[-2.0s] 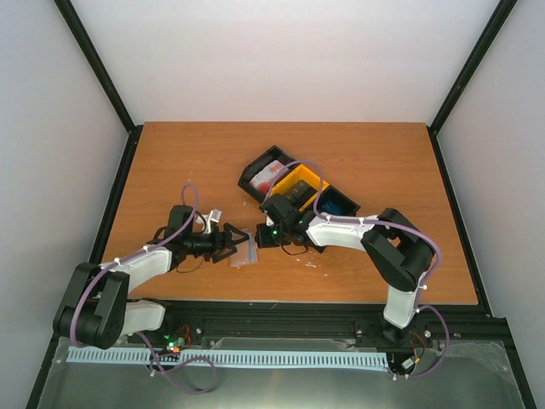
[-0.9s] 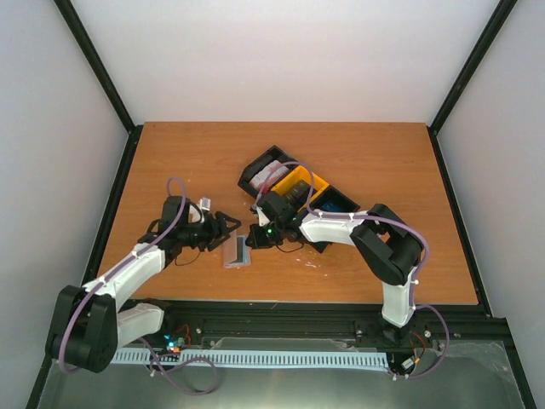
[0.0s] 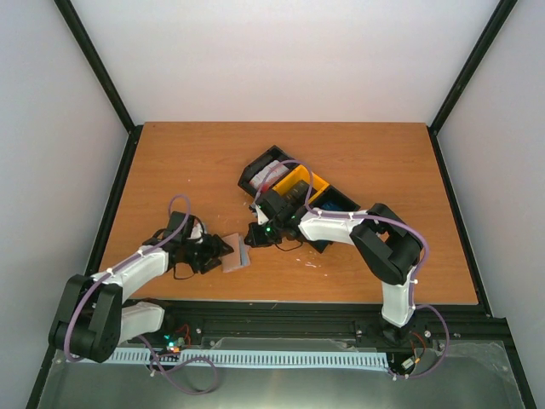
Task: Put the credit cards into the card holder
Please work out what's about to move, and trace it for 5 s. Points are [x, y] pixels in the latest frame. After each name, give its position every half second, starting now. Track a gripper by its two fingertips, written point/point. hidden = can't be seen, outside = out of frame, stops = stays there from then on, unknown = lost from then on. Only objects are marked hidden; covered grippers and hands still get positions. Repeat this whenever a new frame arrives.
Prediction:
robot's left gripper: [221, 261]/[232, 250] [227, 260]/[236, 250] [227, 255]/[242, 242] [225, 263]/[237, 254] stops

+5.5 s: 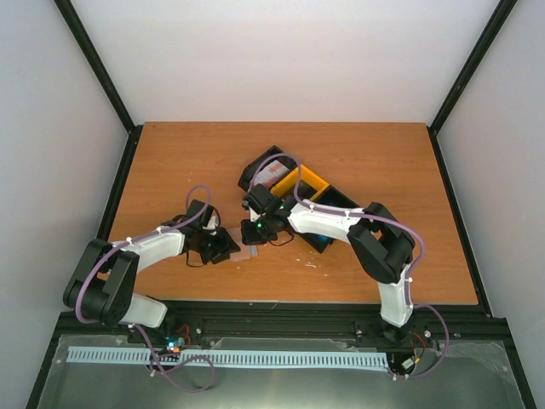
robot's right gripper: [243, 242]/[243, 242] [241, 245]/[241, 245] [239, 243]/[240, 243] [239, 243]/[239, 243] [239, 244]/[239, 244] [237, 244]/[237, 244] [234, 224]/[246, 224] [246, 248]/[259, 246] [245, 249]/[256, 246] [249, 248]/[262, 245] [252, 248]/[257, 247]

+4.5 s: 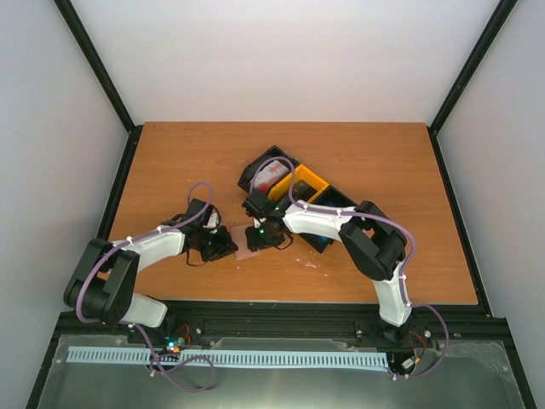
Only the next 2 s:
robot's left gripper: [235, 251]/[238, 248] [238, 250]/[242, 247] [223, 234]/[241, 223] [187, 214]/[211, 207] [146, 206]/[174, 205]
robot's right gripper: [249, 248]/[261, 245] [252, 247]/[257, 247] [251, 241]/[270, 237] [307, 221]/[340, 219] [364, 224]/[397, 223]

